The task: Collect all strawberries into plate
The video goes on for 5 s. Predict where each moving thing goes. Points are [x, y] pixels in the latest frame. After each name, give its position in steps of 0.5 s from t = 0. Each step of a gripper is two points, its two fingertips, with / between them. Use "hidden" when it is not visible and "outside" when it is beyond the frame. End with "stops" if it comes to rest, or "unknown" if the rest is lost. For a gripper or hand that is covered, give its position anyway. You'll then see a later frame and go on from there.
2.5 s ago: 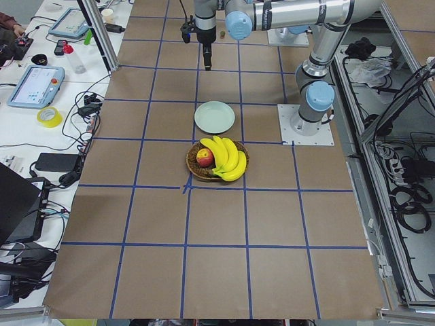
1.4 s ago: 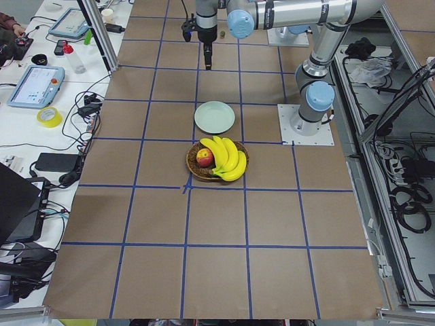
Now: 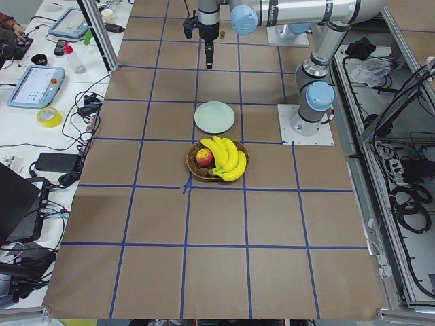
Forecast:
robot's right gripper: outside [205, 46]/[206, 36] [209, 67]/[211, 57] [209, 69]/[211, 61] [208, 67]/[209, 64] [208, 72]/[210, 69] [211, 86]/[212, 83] [210, 87]/[213, 82] [209, 73]/[213, 63] [209, 43]/[211, 33] [212, 36]/[215, 27]

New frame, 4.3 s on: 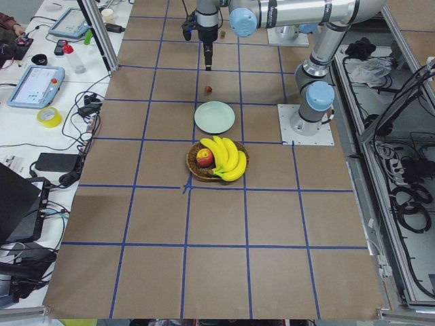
small red strawberry: [222, 33] [222, 33] [222, 33] [222, 33] [222, 33] hidden hidden hidden [212, 81] stops
robot's right gripper: [208, 56]/[211, 45] [211, 37]/[213, 27] [216, 37]/[218, 28] [221, 40]/[223, 32] [222, 39]/[223, 35] [217, 45]/[219, 41] [210, 69]/[212, 65] [211, 84]/[214, 80] [211, 85]/[215, 80] [210, 84]/[215, 75] [201, 57]/[205, 48]

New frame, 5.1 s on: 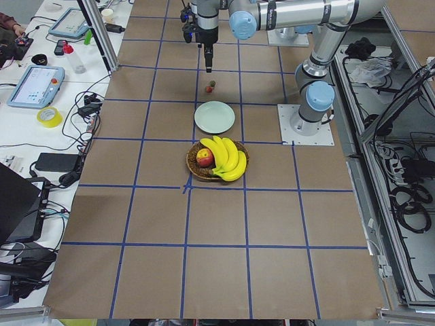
robot's right gripper: [200, 50]/[203, 41] [205, 29]/[207, 20] [209, 34]/[210, 26] [213, 35]/[214, 27] [214, 33]/[214, 29] [211, 40]/[212, 36] [218, 64]/[219, 61] [221, 78]/[223, 75] [220, 79]/[223, 76] [216, 77]/[223, 69] [207, 49]/[212, 40]

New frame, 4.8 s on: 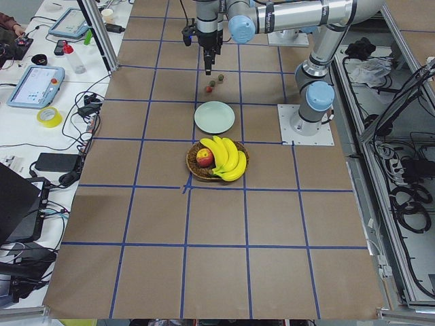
small red strawberry: [209, 89] [209, 89] [209, 89] [209, 89] [209, 89] [209, 89] [209, 89] [209, 89] [206, 93] [202, 99] [198, 105]
robot's left gripper: [208, 76]/[208, 63] [207, 76]/[206, 63] [205, 80]/[204, 67] [199, 86]/[200, 72] [204, 91]/[204, 77] [207, 94]/[207, 80] [208, 95]/[208, 83] [209, 94]/[209, 87] [207, 91]/[207, 87] [195, 85]/[196, 81] [197, 106]/[197, 102]
robot's right gripper: [212, 62]/[217, 53] [203, 27]/[205, 18] outside outside outside outside outside stops

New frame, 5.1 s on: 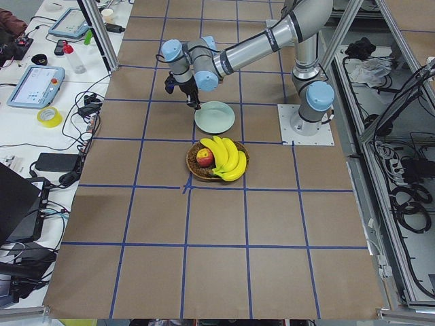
small red strawberry: [198, 107] [205, 114] [211, 120] [213, 124] [216, 127] stops
small red strawberry: hidden hidden hidden hidden [212, 84] [212, 84] [212, 84] [212, 84] [212, 84] [212, 84] [204, 79]
robot's left gripper: [198, 110]/[198, 105] [208, 121]/[208, 117] [211, 123]/[211, 118] [203, 119]/[202, 105] [194, 97]/[194, 83] [198, 84]/[199, 70] [206, 87]/[206, 73] [210, 89]/[210, 76] [213, 92]/[213, 80] [215, 90]/[215, 85] [208, 86]/[208, 81]

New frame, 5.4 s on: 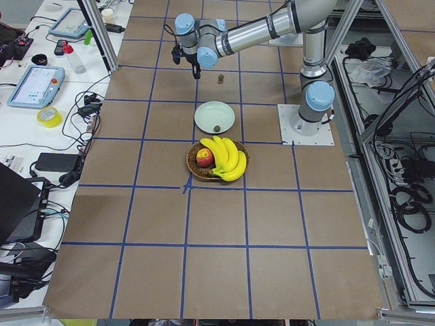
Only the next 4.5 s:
small red strawberry: [198, 75] [200, 95] [202, 114] [205, 120] [208, 125] stops
robot's left gripper: [199, 79]/[199, 74] [194, 94]/[195, 89] [207, 118]/[207, 113] [211, 123]/[211, 115] [201, 111]/[201, 97] [203, 83]/[202, 69] [210, 82]/[211, 69] [216, 83]/[216, 70] [219, 84]/[219, 74] [219, 83]/[220, 75]

